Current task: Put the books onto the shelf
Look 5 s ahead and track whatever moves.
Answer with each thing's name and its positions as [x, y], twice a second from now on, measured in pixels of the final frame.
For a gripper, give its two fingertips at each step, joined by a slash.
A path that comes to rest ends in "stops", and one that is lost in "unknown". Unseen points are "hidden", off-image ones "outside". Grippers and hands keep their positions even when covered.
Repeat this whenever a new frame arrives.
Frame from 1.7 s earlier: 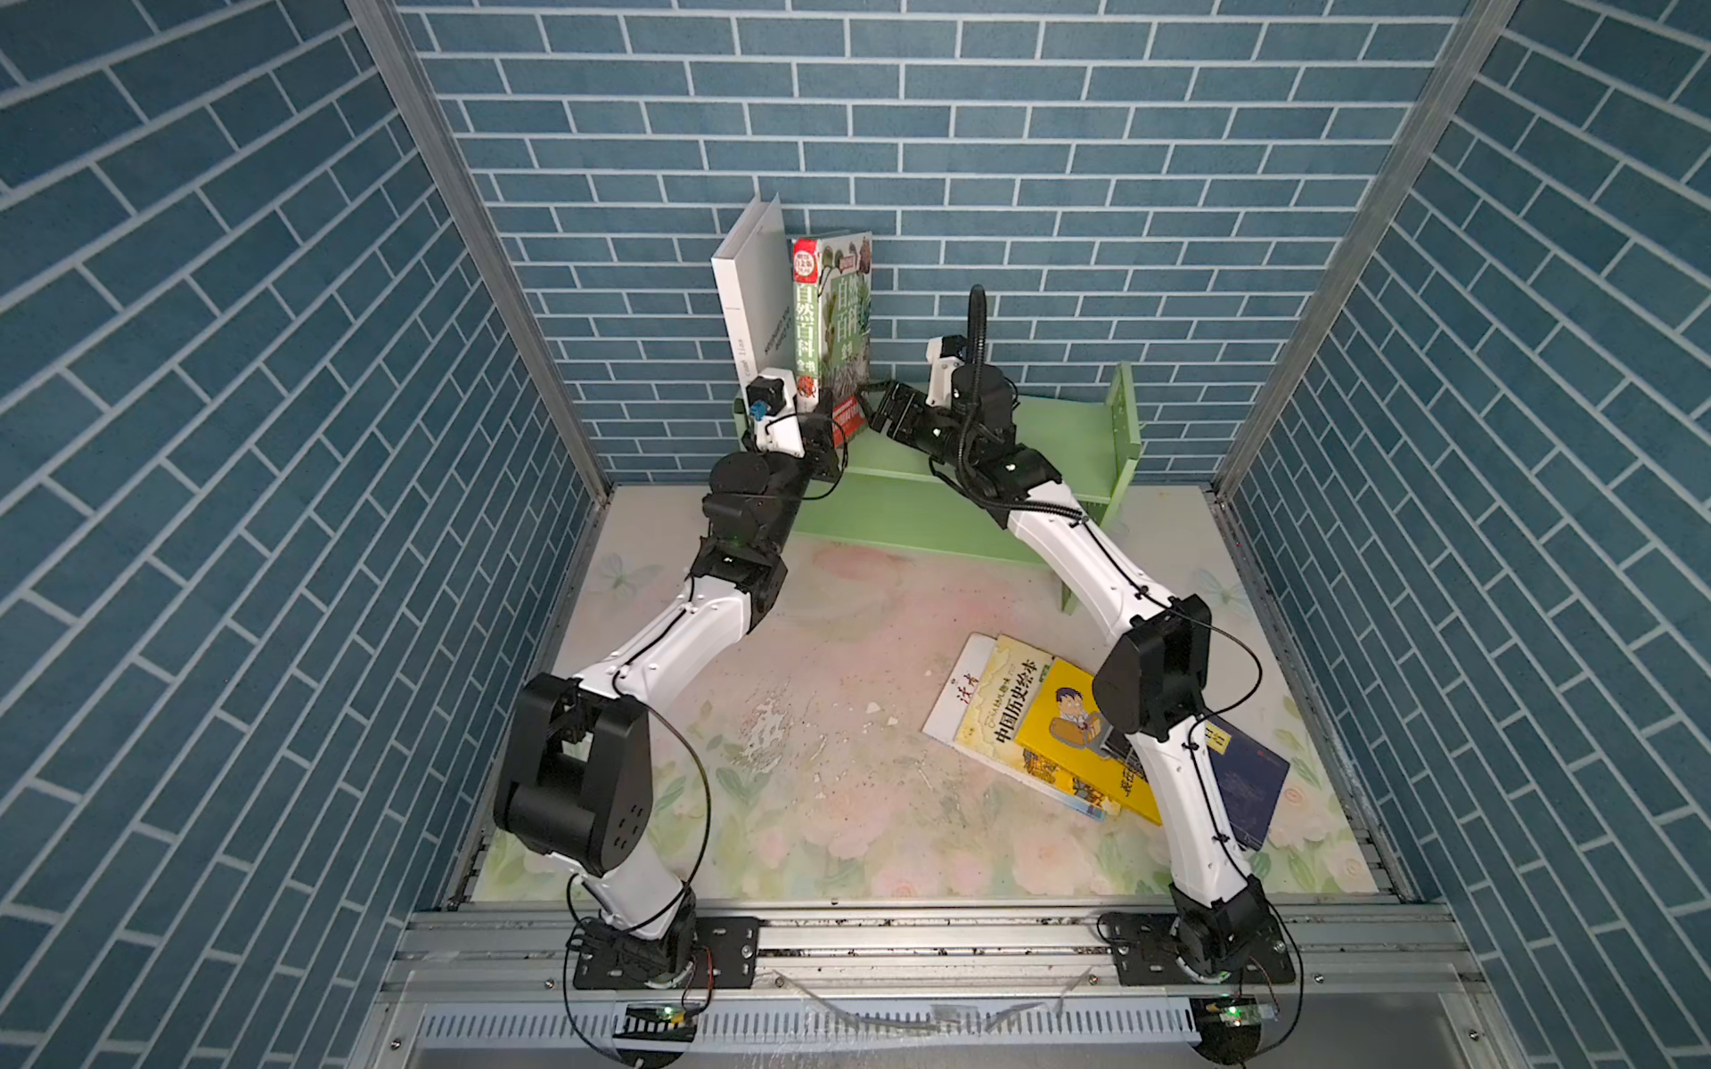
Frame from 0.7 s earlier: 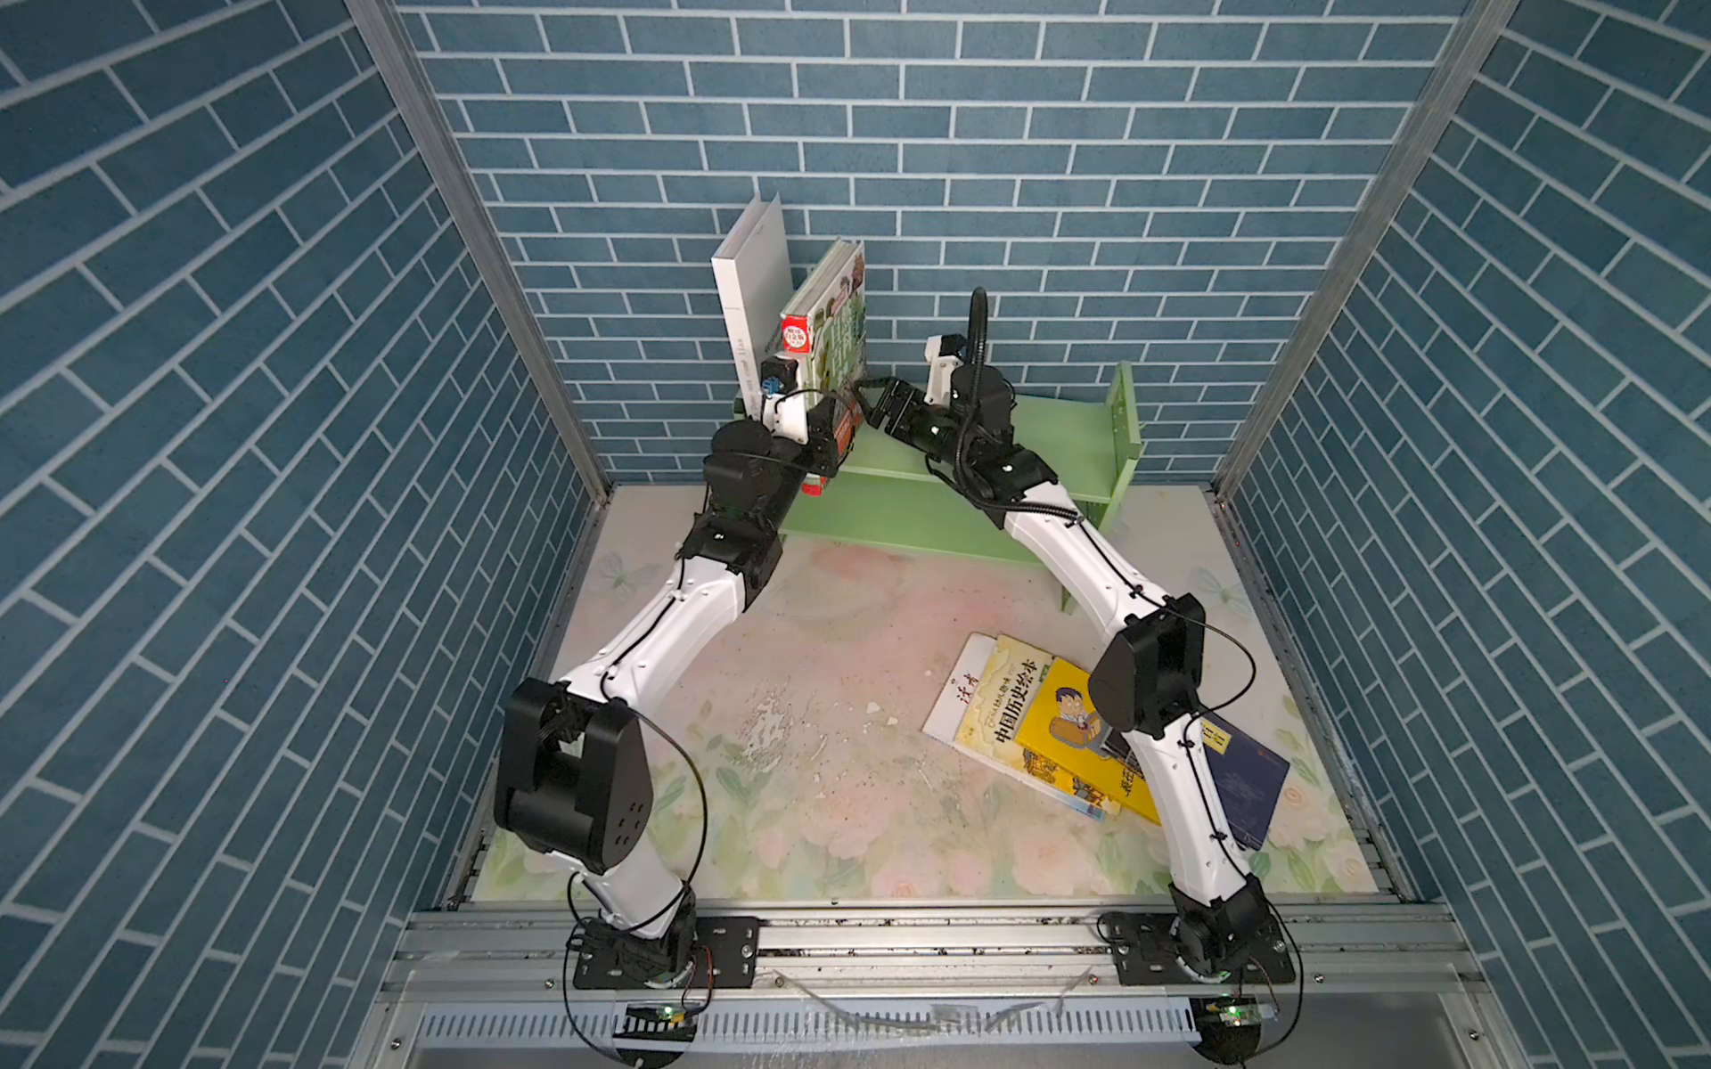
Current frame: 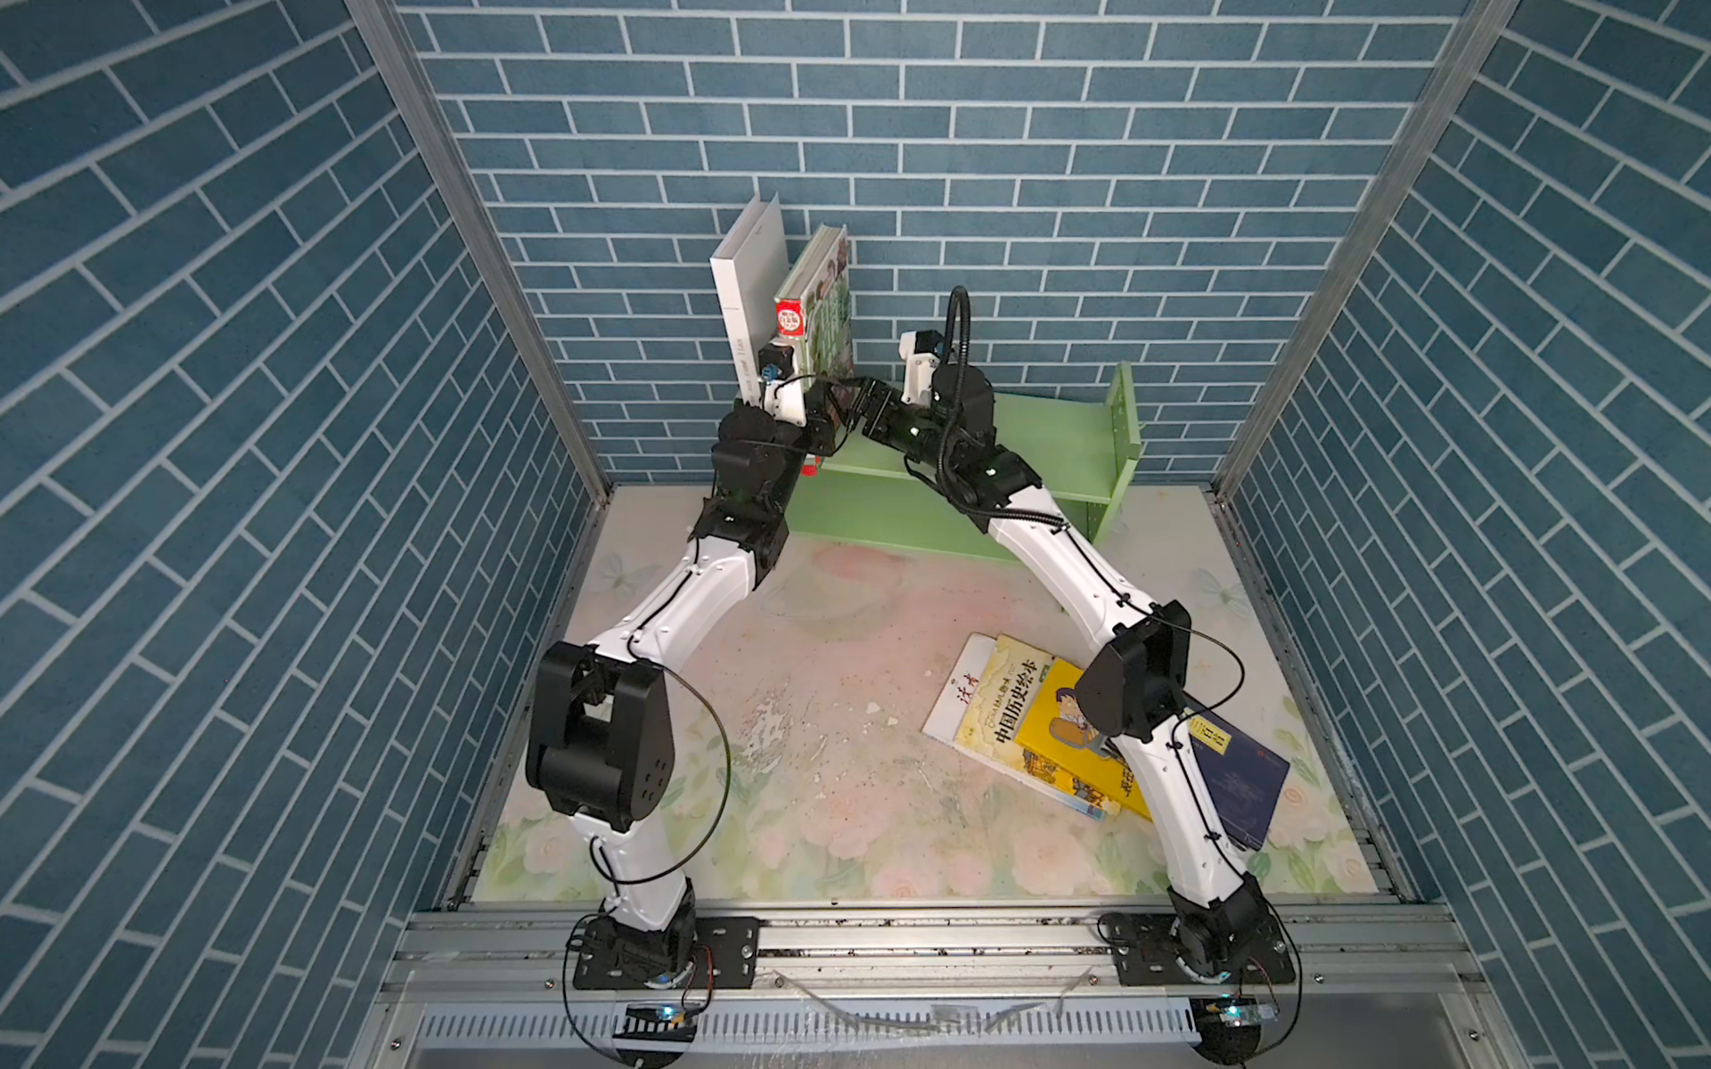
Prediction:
robot's left gripper: [804, 371]/[824, 374] [796, 365]/[817, 369] [787, 360]/[808, 363] [783, 356]/[804, 359] [781, 358]/[803, 360] [748, 333]/[790, 337] [742, 333]/[786, 341] [689, 287]/[733, 291] [706, 314]/[740, 315] [722, 317]/[748, 319] [726, 317]/[743, 318]
robot's right gripper: [822, 386]/[855, 401] [813, 399]/[846, 412] [809, 401]/[842, 415] [808, 402]/[841, 415] [808, 401]/[841, 414] [805, 402]/[836, 415] [802, 401]/[832, 414] stops

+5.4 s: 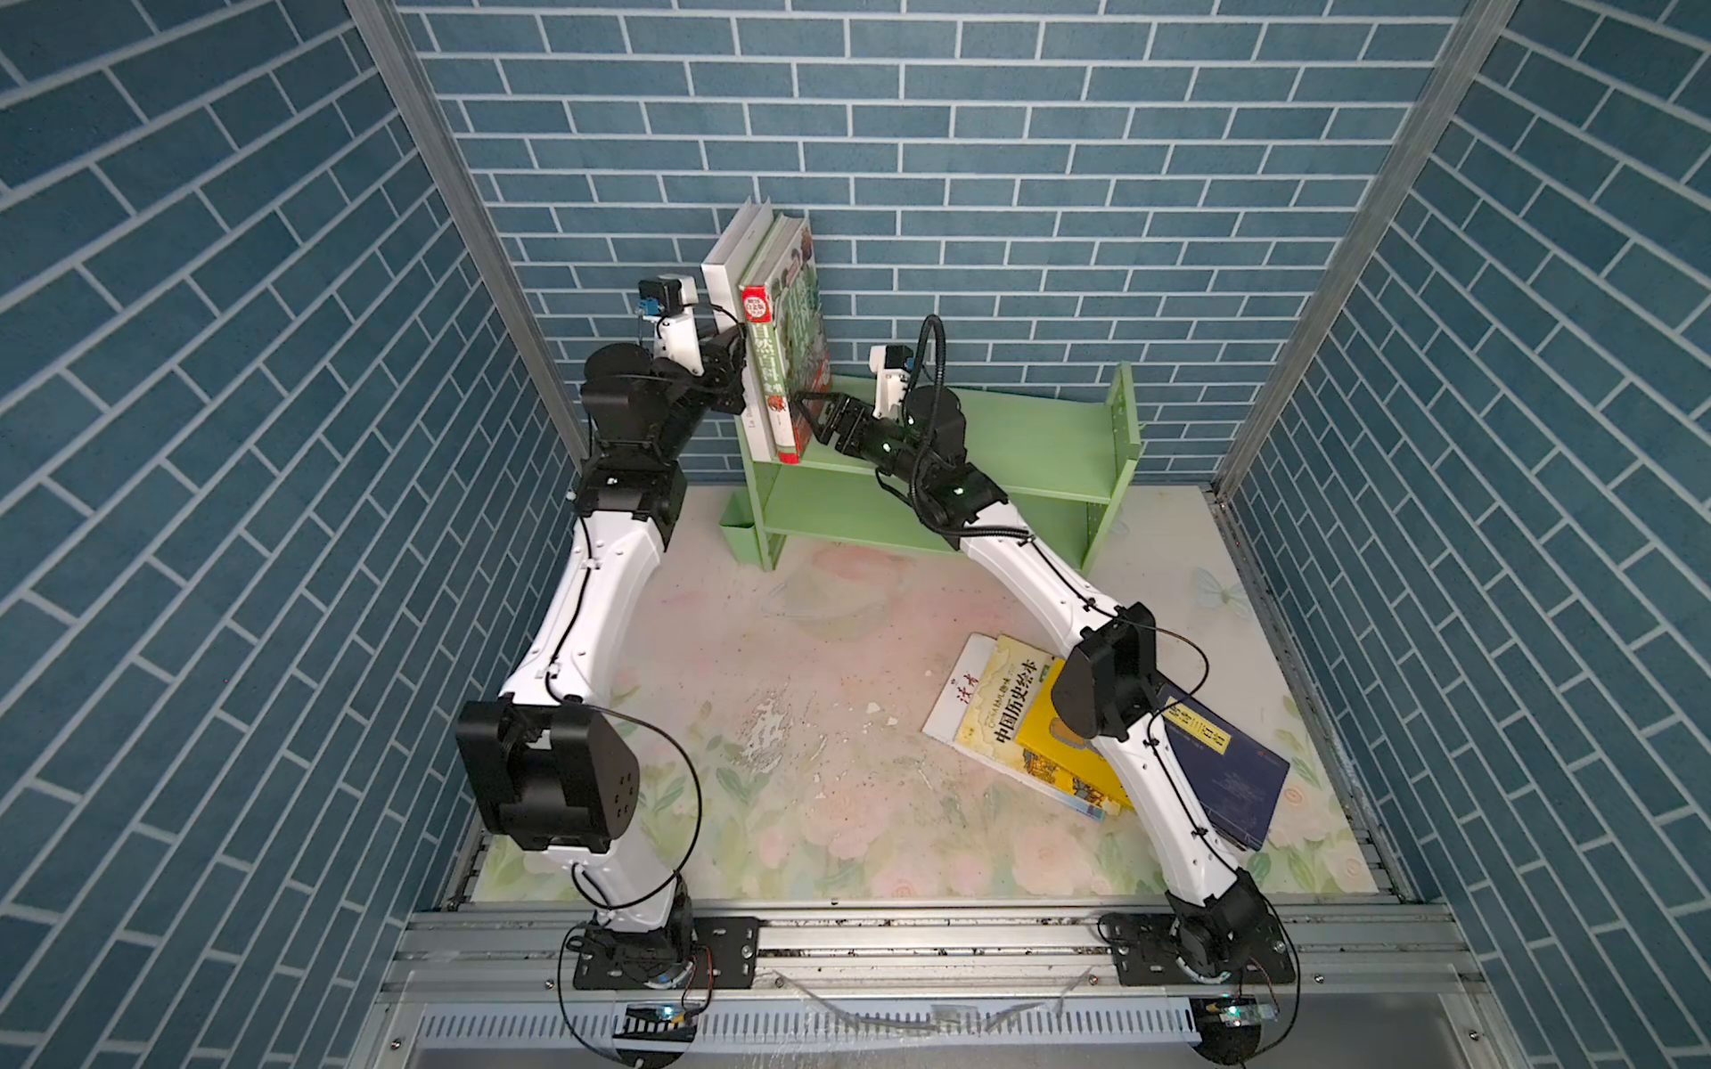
robot's left gripper: [724, 325]/[742, 327] [718, 324]/[745, 329] [722, 320]/[741, 323] [723, 318]/[741, 320] [712, 322]/[748, 326] [696, 322]/[745, 332] [826, 340]/[873, 359] [875, 383]/[924, 393] [853, 394]/[906, 397] [831, 389]/[884, 388] [808, 381]/[872, 377]
robot's right gripper: [792, 400]/[820, 410] [791, 400]/[820, 410] [791, 400]/[819, 410] [790, 400]/[819, 410] [790, 400]/[819, 410] [794, 402]/[823, 411] [825, 411]/[859, 421] [904, 416]/[943, 429] [923, 423]/[964, 436] stops

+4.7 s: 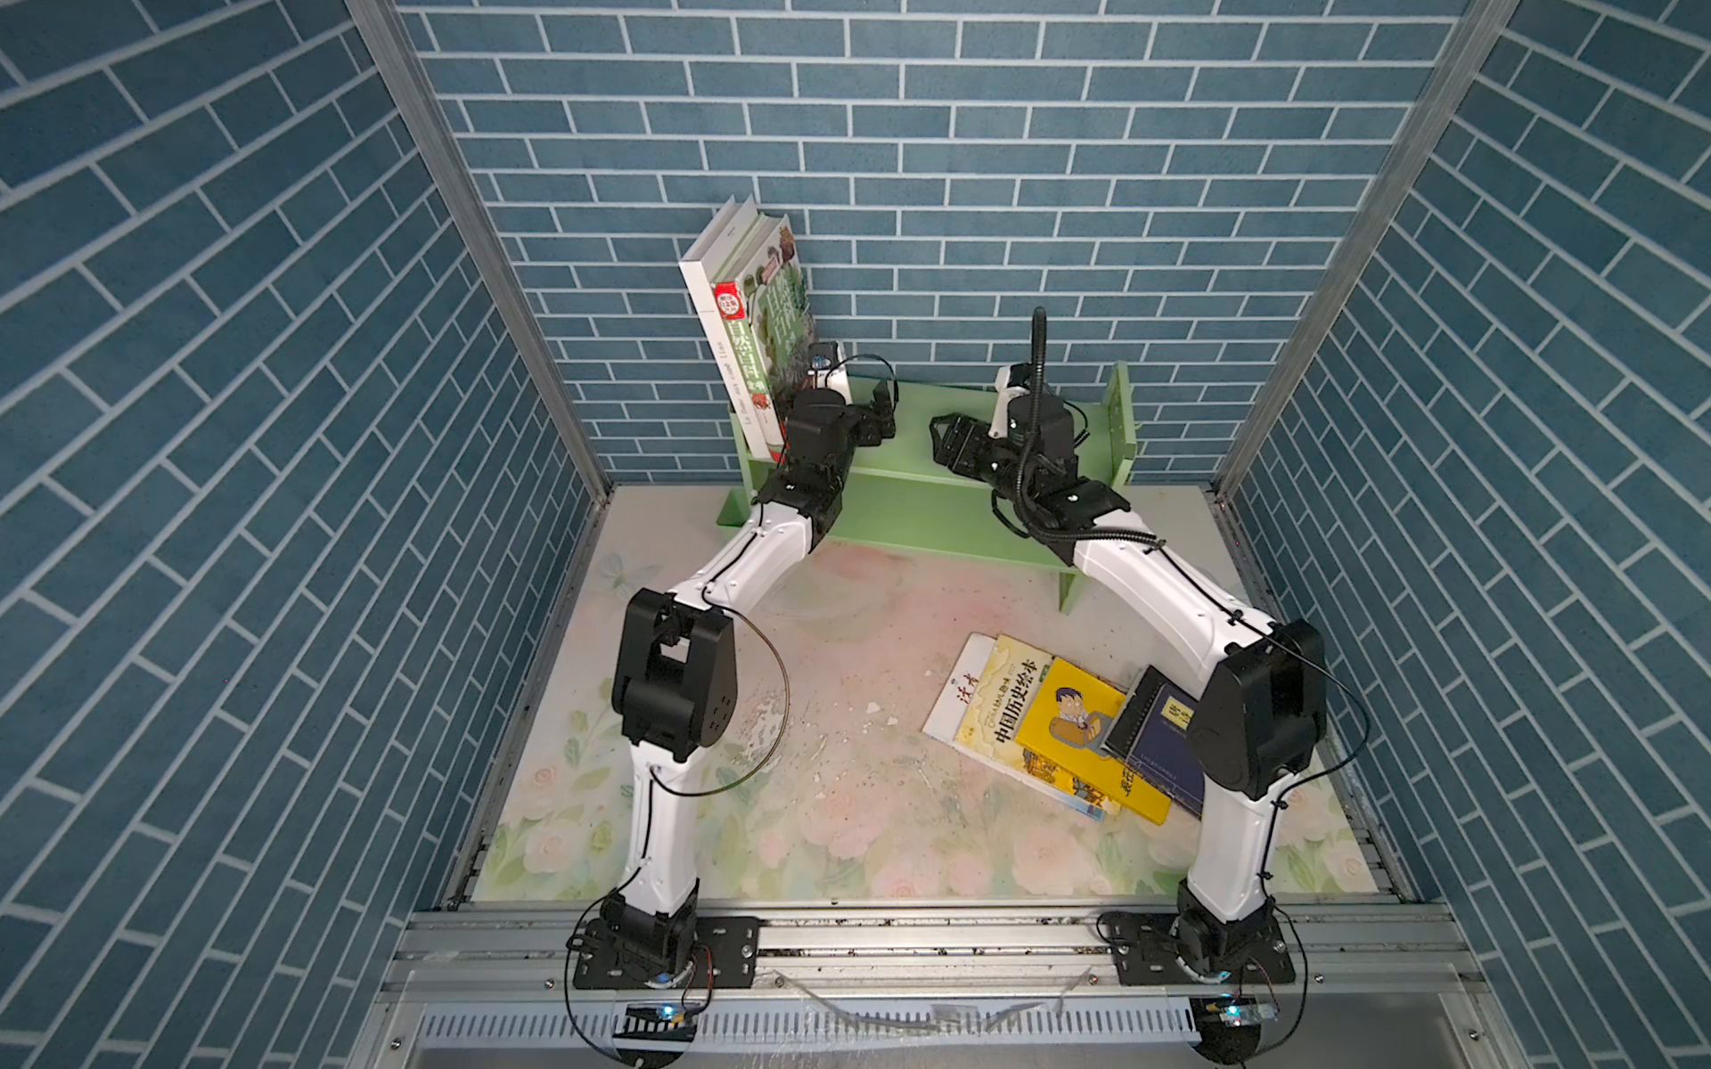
robot's left gripper: [822, 383]/[880, 381] [804, 384]/[868, 379] [797, 390]/[861, 376] [796, 390]/[856, 366] [798, 393]/[848, 355] [806, 389]/[851, 348] [831, 386]/[880, 353] [877, 413]/[940, 403] [840, 486]/[913, 484] [882, 664]/[948, 669] [913, 713]/[971, 705]
robot's right gripper: [934, 422]/[976, 435] [941, 420]/[982, 433] [947, 419]/[988, 433] [951, 420]/[991, 433] [954, 421]/[994, 434] [954, 421]/[994, 435] [954, 422]/[994, 435] [937, 436]/[978, 442] [897, 492]/[943, 484] [994, 621]/[1048, 622] [1016, 675]/[1072, 685]

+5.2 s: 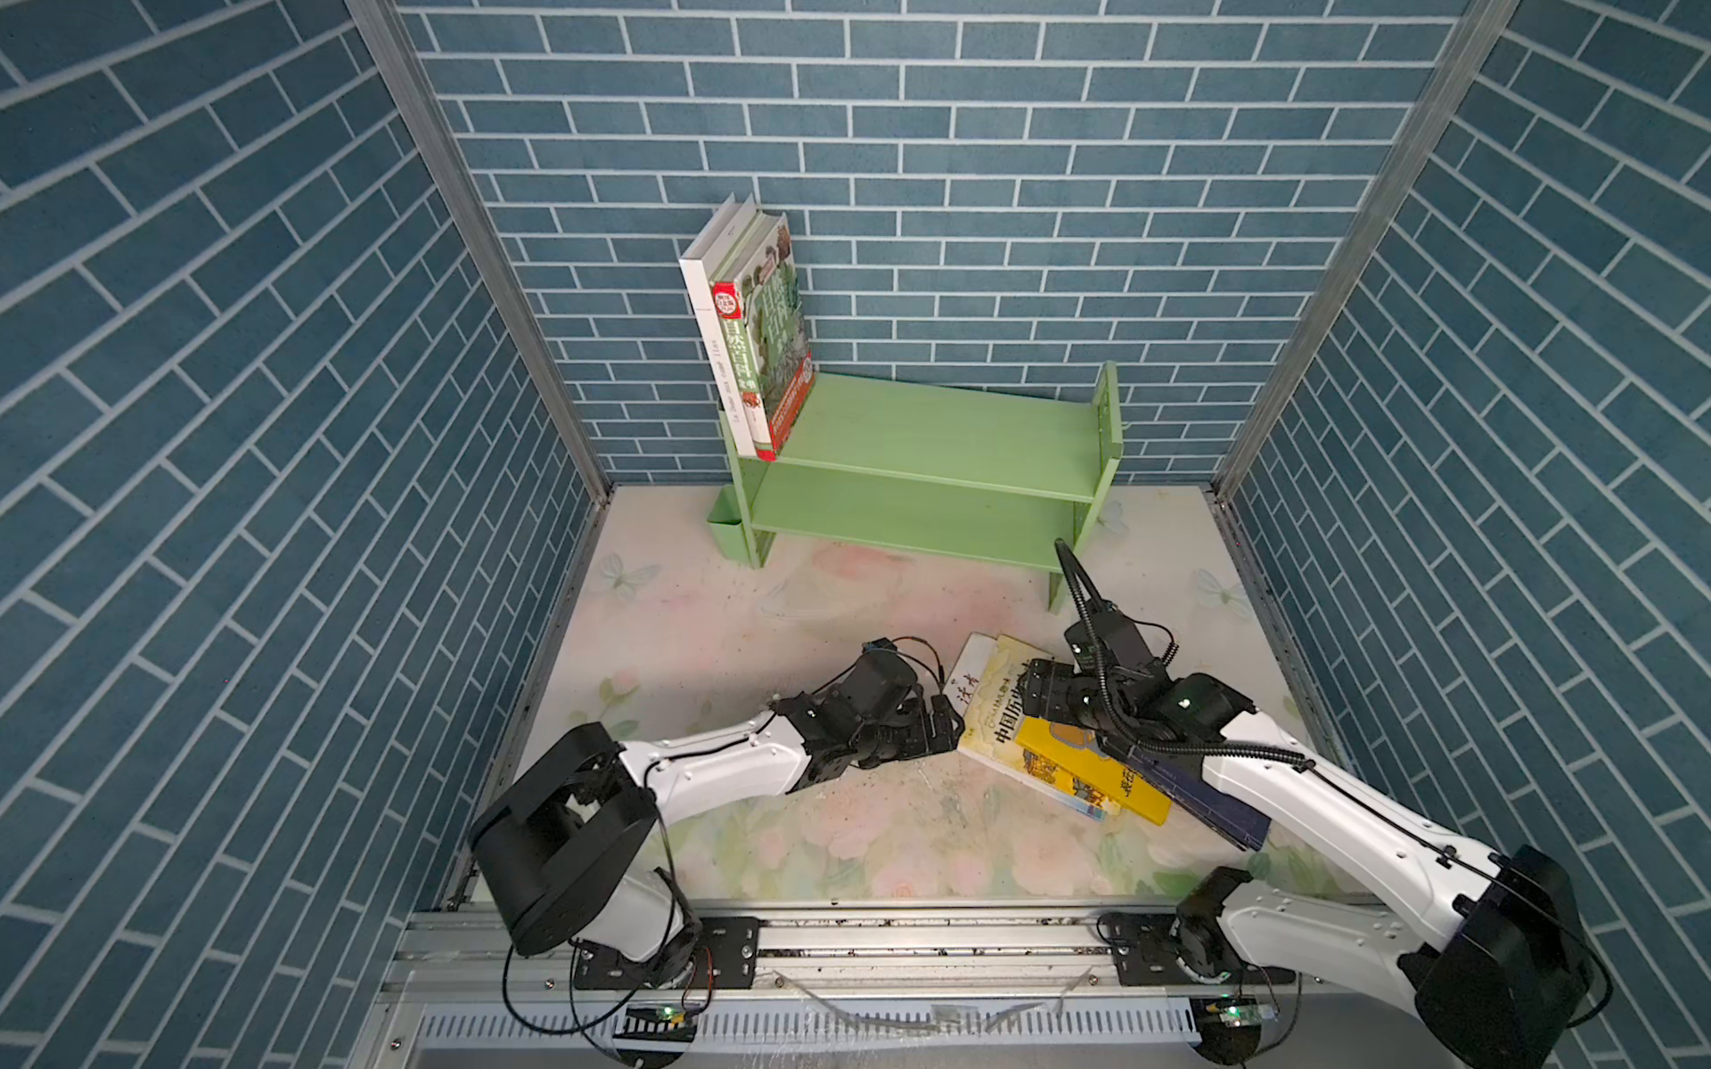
white magazine with blue picture: [1029, 724] [1032, 721] [1035, 719] [1035, 716] [1035, 714] [1026, 707] [942, 656] [888, 562] [920, 428] [904, 331] [807, 321]
robot's left gripper: [905, 739]/[963, 726] [923, 745]/[976, 720] [942, 733]/[974, 708] [944, 714]/[957, 697] [951, 700]/[956, 693] [952, 688]/[954, 686] [905, 618]/[909, 617] [857, 550]/[861, 552] [868, 425]/[873, 427] [838, 301]/[843, 303] [783, 293]/[788, 294]
robot's right gripper: [1021, 682]/[1076, 693] [1032, 689]/[1083, 707] [1025, 697]/[1074, 716] [1029, 696]/[1078, 716] [1034, 698]/[1083, 717] [1036, 696]/[1085, 716] [1013, 639]/[1058, 656] [971, 560]/[1010, 570] [914, 486]/[953, 491] [901, 444]/[942, 452] [928, 440]/[971, 452]

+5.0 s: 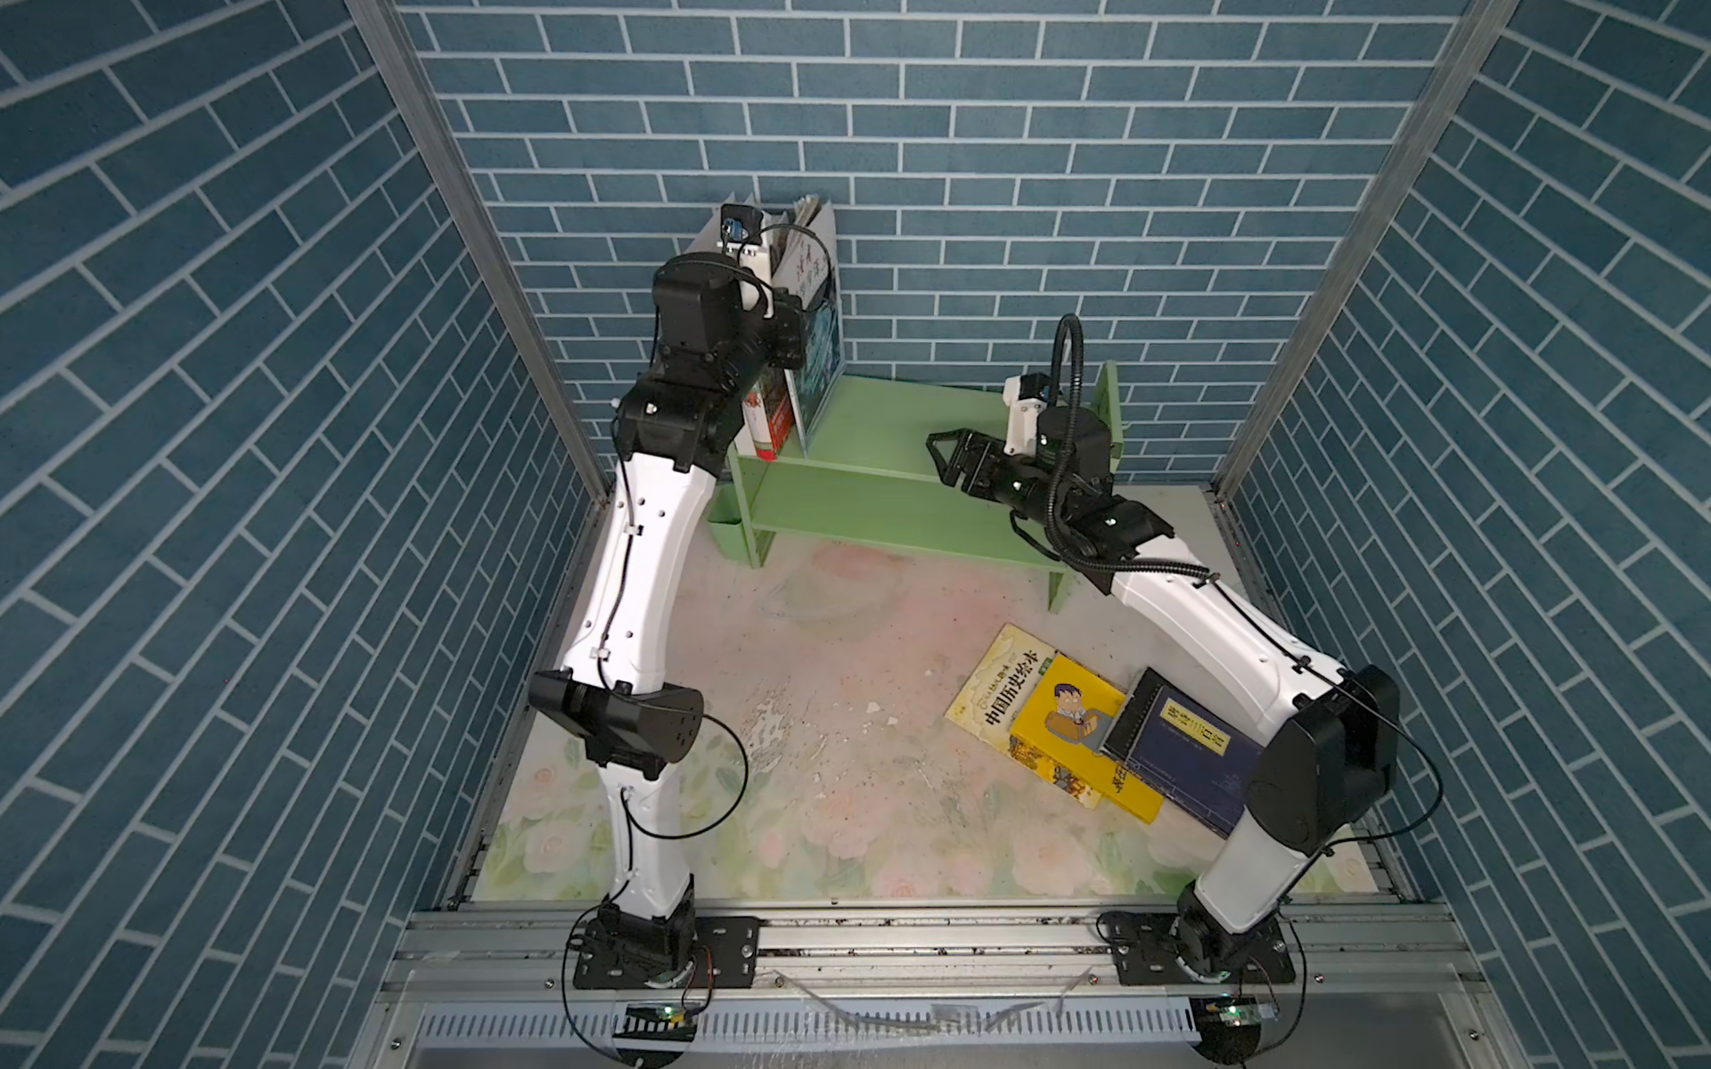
robot's left gripper: [783, 293]/[788, 294] [766, 290]/[771, 291] [757, 287]/[762, 288] [754, 293]/[758, 294] [751, 288]/[758, 289] [741, 272]/[765, 274] [729, 268]/[766, 271] [725, 252]/[777, 260] [807, 301]/[849, 304] [817, 320]/[860, 320] [791, 301]/[839, 297]
robot's right gripper: [928, 440]/[971, 452] [939, 481]/[983, 491] [941, 498]/[986, 509] [946, 499]/[991, 510] [950, 503]/[995, 515] [955, 509]/[1001, 521] stops

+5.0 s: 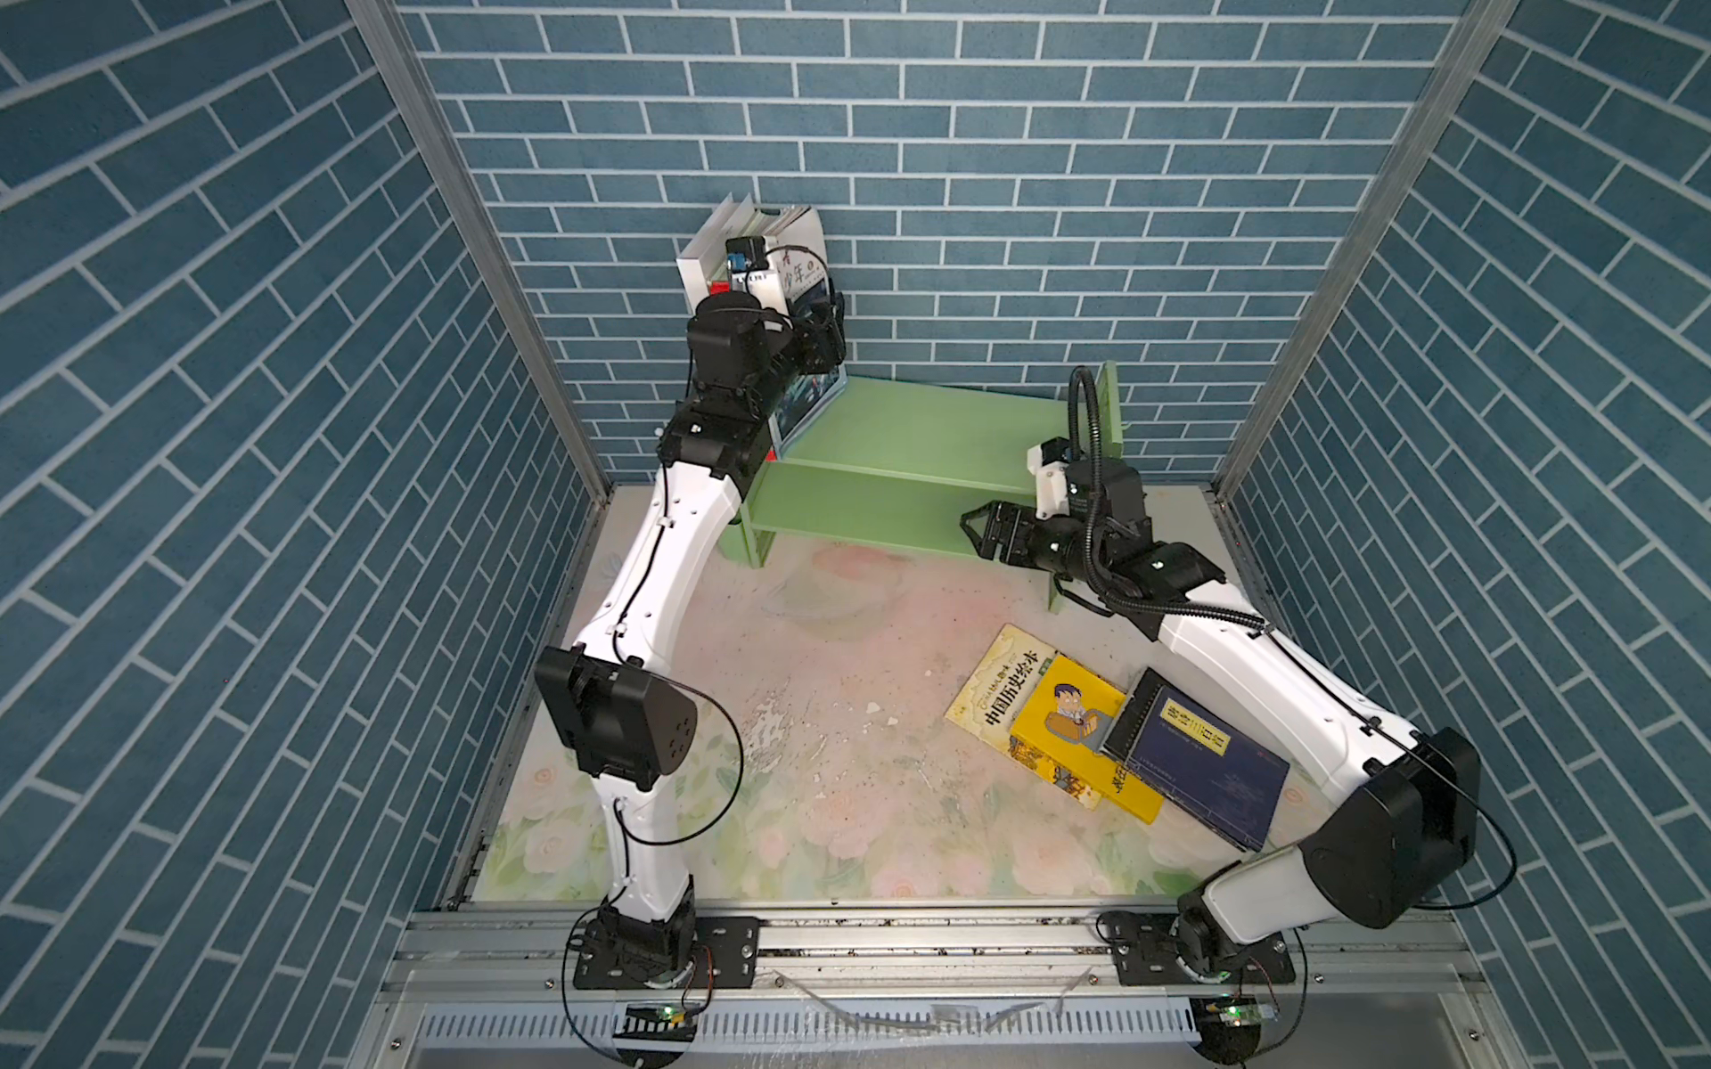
robot's left gripper: [791, 301]/[839, 297] [826, 301]/[876, 305] [832, 345]/[885, 357] [855, 630]/[907, 612] [895, 701]/[943, 668] [916, 729]/[962, 690] [918, 748]/[963, 707] [919, 753]/[963, 711] [947, 743]/[988, 700] [967, 732]/[1006, 693] [987, 718]/[1016, 689]
robot's right gripper: [963, 520]/[1009, 529] [967, 537]/[1013, 541] [996, 599]/[1044, 603] [1006, 652]/[1062, 657] [1007, 665]/[1068, 666] [1005, 682]/[1063, 683] [994, 672]/[1049, 671] [981, 660]/[1033, 654] [976, 667]/[1025, 663] [970, 662]/[1016, 660] [966, 659]/[1010, 656]

